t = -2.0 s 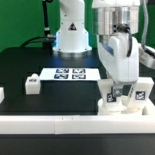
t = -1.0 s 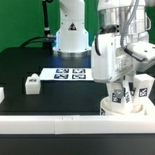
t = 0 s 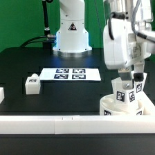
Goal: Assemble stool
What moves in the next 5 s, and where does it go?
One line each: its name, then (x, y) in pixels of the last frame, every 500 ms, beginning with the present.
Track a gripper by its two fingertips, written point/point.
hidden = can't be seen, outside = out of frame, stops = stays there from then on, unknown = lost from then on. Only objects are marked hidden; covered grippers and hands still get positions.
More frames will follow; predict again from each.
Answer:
gripper: (138, 81)/(130, 87) (135, 70)/(141, 72) (126, 69)/(153, 70) (130, 69)/outside (120, 70)/(154, 68) (120, 72)/(147, 69) (121, 77)/(138, 72) (115, 86)/(134, 80) (121, 87)/(141, 83) (120, 88)/(140, 83) (117, 93)/(138, 88)

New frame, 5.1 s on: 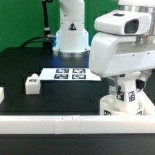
white tagged stool leg: (125, 95) (125, 95) (125, 96) (127, 97) (129, 97) (133, 97) (136, 98) (138, 98) stops
white tagged stool leg: (134, 86) (134, 86) (134, 87) (135, 87) (135, 87) (133, 87) (129, 86) (127, 86) (126, 85) stops
gripper: (117, 93)/(138, 88) (121, 91)/(134, 90) (117, 91)/(134, 92) (118, 91)/(133, 94) (121, 91)/(134, 95) (129, 91)/(131, 96) (135, 91)/(132, 96) (141, 91)/(134, 96) (142, 91)/(135, 95) (144, 90)/(133, 96) (151, 74)/(138, 80)

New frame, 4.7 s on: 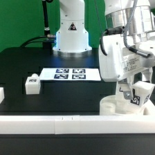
gripper: (145, 89)/(132, 96) (151, 71)/(138, 76) (150, 72)/(138, 77) (143, 65)/(144, 67) (143, 66)/(143, 68) (132, 64)/(136, 65) (128, 63)/(137, 65) (128, 61)/(148, 62) (123, 67)/(152, 66) (124, 70)/outside (120, 72)/(152, 70)

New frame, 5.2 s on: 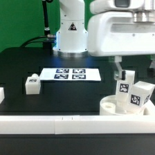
round white stool seat: (122, 109) (122, 109) (122, 109) (122, 109) (122, 109) (122, 109) (118, 109) (116, 109) (115, 109) (115, 109) (116, 108)
white tagged stool leg: (139, 97) (139, 97) (139, 97) (139, 97) (139, 97) (139, 97) (136, 99) (132, 99) (130, 98) (130, 98) (132, 99)
white tagged stool leg: (125, 86) (125, 86) (125, 86) (125, 86) (125, 86) (125, 86) (123, 86) (122, 86) (121, 86) (122, 86) (123, 86)
gripper: (122, 78)/(148, 76) (126, 76)/(144, 75) (140, 76)/outside (139, 80)/(154, 77) (136, 86)/(151, 82) (133, 88)/(148, 83) (137, 86)/(144, 84) (140, 85)/(141, 85) (132, 77)/(135, 76) (111, 83)/(129, 77) (112, 88)/(133, 81)

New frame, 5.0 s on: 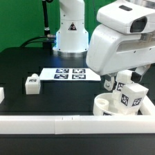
round white stool seat: (116, 108) (117, 109) (117, 109) (116, 109) (115, 109) (115, 109) (115, 108) (120, 107) (122, 106) (123, 105) (121, 109)
white tagged stool leg: (132, 99) (131, 98) (131, 98) (129, 98) (128, 98) (127, 99) (126, 99) (125, 98) (119, 99) (116, 98) (115, 98)
white tagged stool leg: (123, 86) (123, 86) (123, 86) (123, 86) (123, 86) (124, 86) (126, 86) (138, 89) (143, 92) (143, 95) (140, 92)
gripper: (112, 88)/(133, 81) (116, 84)/(137, 79) (116, 87)/(138, 82) (116, 87)/(135, 84) (120, 87)/(132, 84) (120, 87)/(131, 84) (118, 86)/(132, 85) (121, 83)/(137, 87) (114, 84)/(130, 90) (113, 82)/(126, 90) (110, 79)/(132, 93)

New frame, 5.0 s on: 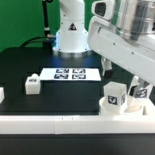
gripper: (110, 79)/(132, 93) (107, 49)/(134, 58) (108, 50)/(135, 60) (92, 50)/(120, 58) (61, 53)/(91, 57) (47, 62)/(78, 62) (15, 74)/(45, 71) (15, 77)/(43, 75) (21, 76)/(47, 74) (20, 81)/(45, 80) (22, 85)/(45, 84)

